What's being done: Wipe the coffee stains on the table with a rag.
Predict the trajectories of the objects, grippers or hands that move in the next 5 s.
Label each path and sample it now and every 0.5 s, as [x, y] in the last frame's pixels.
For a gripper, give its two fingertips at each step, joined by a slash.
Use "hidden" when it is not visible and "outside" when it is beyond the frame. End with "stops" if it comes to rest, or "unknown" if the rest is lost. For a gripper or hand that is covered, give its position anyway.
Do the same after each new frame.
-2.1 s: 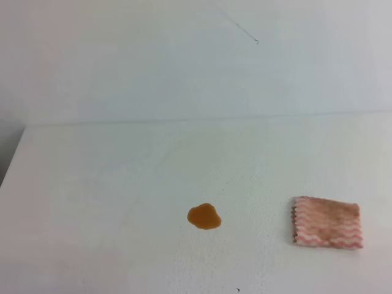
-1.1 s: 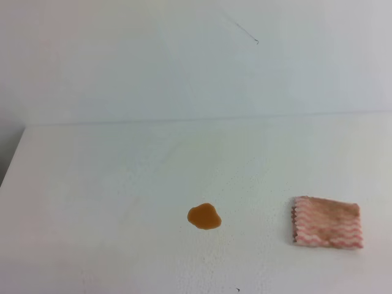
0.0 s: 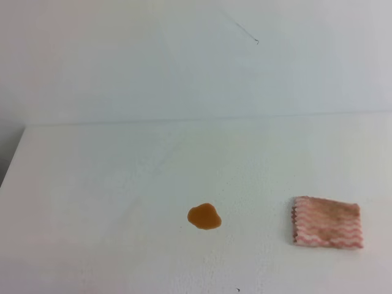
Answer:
pink and white striped rag: [327, 223] [327, 223] [327, 223] [327, 223] [327, 223] [327, 223] [316, 219] [269, 204] [229, 202] [201, 218] [264, 213]
robot's right gripper: outside outside outside outside [370, 182]/outside [318, 211]/[352, 195] [316, 231]/[325, 225] [271, 177]/[271, 177] [237, 184]/[237, 183] [189, 225]/[189, 225] [260, 217]/[260, 217]

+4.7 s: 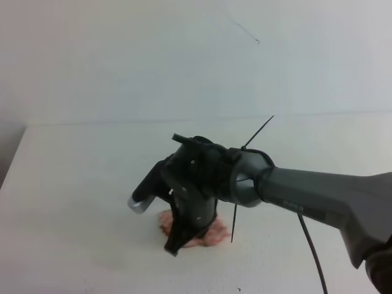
pink and white striped rag: [194, 228] [238, 219] [185, 251] [218, 258] [305, 217] [233, 197] [238, 206] [262, 219] stops
robot's right gripper: [209, 228]/[209, 227] [258, 220]/[259, 220] [175, 259]/[175, 259] [225, 262]/[225, 262] [292, 230]/[292, 230] [219, 196]/[220, 196] [258, 182]/[271, 174] [280, 116]/[303, 102] outside outside outside

